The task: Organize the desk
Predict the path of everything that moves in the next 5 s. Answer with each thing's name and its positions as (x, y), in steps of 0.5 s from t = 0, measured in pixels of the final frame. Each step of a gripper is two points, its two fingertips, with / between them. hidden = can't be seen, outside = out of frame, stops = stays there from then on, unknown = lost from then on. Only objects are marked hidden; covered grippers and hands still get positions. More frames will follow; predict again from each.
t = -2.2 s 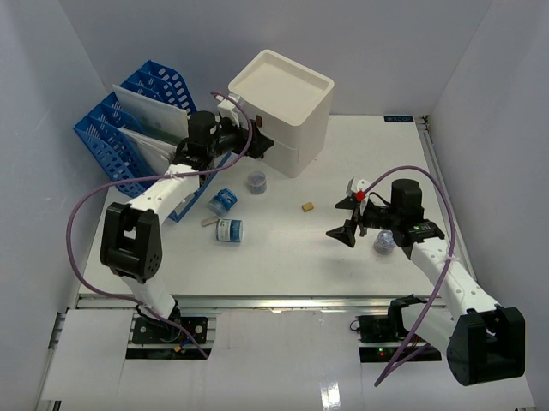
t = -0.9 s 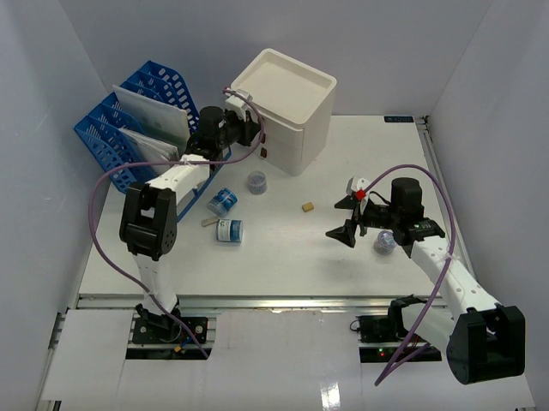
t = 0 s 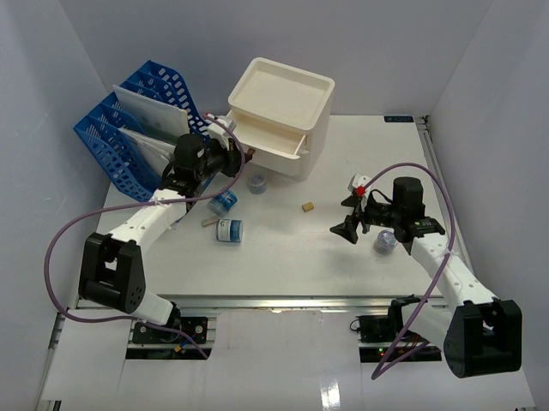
small clear jar of paper clips: hidden hidden (363, 206) (362, 205) hidden hidden hidden hidden (273, 146) stops
robot's left gripper: (250, 156)/(250, 156) (229, 150)/(252, 160) (214, 193)/(237, 204) (208, 197)/(232, 207) (207, 198)/(231, 208) (206, 199)/(231, 208) (206, 199)/(231, 208) (208, 199)/(233, 209) (232, 203)/(252, 214) (244, 194)/(265, 203) (246, 178)/(268, 185)
robot's right gripper: (330, 227)/(341, 203) (334, 213)/(350, 195) (352, 210)/(370, 193) (356, 216)/(368, 199) (348, 216)/(357, 202) (286, 168)/(293, 147) (275, 150)/(284, 132) (274, 150)/(288, 123) (316, 196)/(323, 165) (327, 234)/(327, 205) (327, 235)/(328, 205)

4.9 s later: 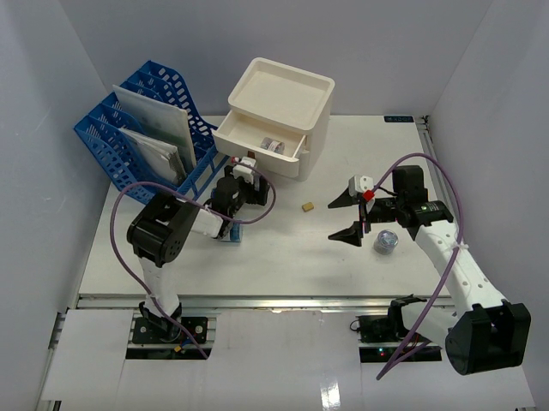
small clear jar of paper clips: (273, 146) (273, 145) (273, 145) (273, 145) (273, 145) (273, 145) (274, 145) (281, 147) (287, 149) stops
small clear jar of paper clips: (256, 182) hidden hidden hidden (260, 157) (262, 110) hidden hidden hidden hidden hidden
robot's left gripper: (246, 177)/(269, 185) (248, 177)/(265, 182) (248, 185)/(263, 190) (253, 182)/(268, 190) (256, 140)/(273, 149) (246, 116)/(264, 119) (241, 127)/(258, 131) (262, 133)/(277, 139) (258, 126)/(281, 134) (216, 140)/(244, 150) (209, 207)/(233, 216)
robot's right gripper: (327, 235)/(328, 206) (328, 234)/(329, 204) (329, 233)/(330, 204) (331, 232)/(332, 202) (332, 231)/(334, 202) (338, 228)/(341, 199) (340, 228)/(343, 200) (340, 228)/(344, 201) (341, 228)/(345, 201) (361, 225)/(377, 205) (375, 248)/(393, 231)

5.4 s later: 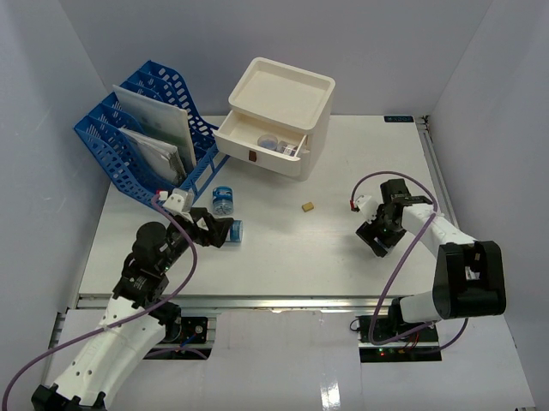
white drawer cabinet: (277, 118) (277, 118) (277, 118) (277, 118) (278, 117) (278, 117) (279, 115) (283, 111) (286, 107) stops
white top drawer with brown handle: (262, 145) (262, 145) (262, 145) (262, 144) (262, 144) (262, 144) (265, 141) (273, 133) (280, 127) stops
small clear jar of paper clips: (287, 149) (287, 149) (287, 149) (287, 149) (287, 148) (287, 148) hidden hidden (310, 128) stops
small clear jar of paper clips: (268, 144) (268, 144) (268, 144) (268, 143) (269, 143) hidden hidden hidden (289, 124) stops
small clear jar of paper clips: (384, 243) (342, 222) (290, 173) (245, 124) (241, 132) (243, 133) (246, 130) (254, 123) (261, 116) stops
robot's left gripper: (207, 208)/(232, 218) (202, 208)/(228, 217) (192, 205)/(219, 212) (191, 204)/(219, 210) (198, 203)/(225, 211) (227, 209)/(230, 209) (216, 221)/(221, 221) (219, 219)/(229, 220) (230, 207)/(246, 208) (249, 181)/(265, 180) (260, 165)/(275, 164)
robot's right gripper: (377, 254)/(393, 237) (367, 245)/(377, 231) (273, 165)/(279, 146) (241, 130)/(252, 115) (234, 121)/(250, 101) (241, 176)/(240, 173) (253, 168)/(254, 167) (262, 161)/(267, 145) (273, 109)/(288, 81) (292, 113)/(307, 97) (295, 110)/(304, 99)

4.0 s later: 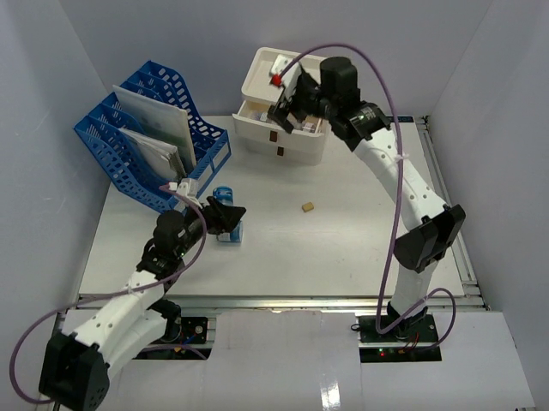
white drawer cabinet: (286, 107) (286, 107) (286, 107) (286, 108) (289, 110) (291, 113) (293, 117) (293, 119) stops
white middle drawer with brown handle: (281, 143) (281, 143) (281, 143) (281, 144) (280, 146) (280, 147) (280, 147) (279, 149) (279, 149) (277, 151) (272, 159)
robot's left gripper: (229, 208)/(245, 208) (248, 182)/(264, 182) (259, 166)/(275, 166) (264, 155)/(277, 155) (269, 148)/(276, 148) (274, 133)/(279, 133) (270, 132)/(281, 132) (260, 138)/(275, 141) (265, 148)/(279, 152) (274, 149)/(275, 149) (262, 168)/(263, 168)
robot's right gripper: (269, 115)/(283, 87) (292, 112)/(308, 96) (295, 109)/(304, 99) (294, 108)/(298, 103) (292, 115)/(295, 111) (289, 125)/(291, 121) (290, 124)/(292, 120) (284, 133)/(292, 121) (303, 130)/(315, 110) (316, 175)/(327, 153) (322, 190)/(332, 169)

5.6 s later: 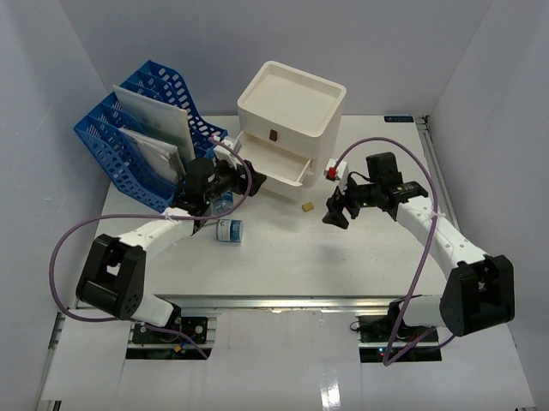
jar with blue and white label: (229, 230) (229, 230) (229, 230) (229, 230) hidden hidden (280, 152) (281, 163) (282, 169) stops
robot's left gripper: (248, 169)/(266, 176) (227, 182)/(250, 193) (211, 227)/(236, 229) (215, 233)/(240, 232) (221, 232)/(243, 233) (228, 227)/(249, 229) (258, 166)/(279, 168) (271, 163)/(293, 167) (263, 158)/(289, 164) (214, 201)/(243, 200) (210, 200)/(237, 198)
robot's right gripper: (322, 219)/(331, 199) (315, 227)/(322, 207) (304, 234)/(309, 213) (309, 234)/(316, 212) (309, 234)/(316, 212) (313, 231)/(320, 210) (317, 228)/(324, 206) (319, 226)/(327, 204) (321, 226)/(329, 205) (322, 225)/(331, 204) (325, 224)/(334, 204)

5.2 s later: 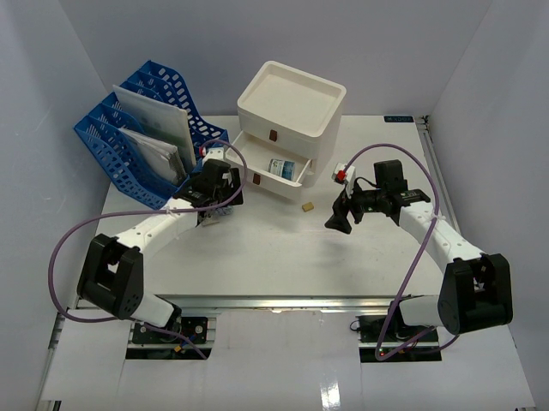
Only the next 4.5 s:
jar with blue label: (223, 200) (223, 200) (222, 201) (222, 201) (224, 197) (234, 183) (246, 151) (250, 152) (262, 155) (256, 160)
robot's left gripper: (209, 197)/(235, 195) (211, 195)/(234, 193) (210, 199)/(231, 197) (211, 198)/(230, 196) (211, 196)/(231, 191) (224, 184)/(240, 175) (237, 155)/(249, 140) (241, 154)/(251, 138) (241, 152)/(254, 132) (227, 156)/(245, 148)

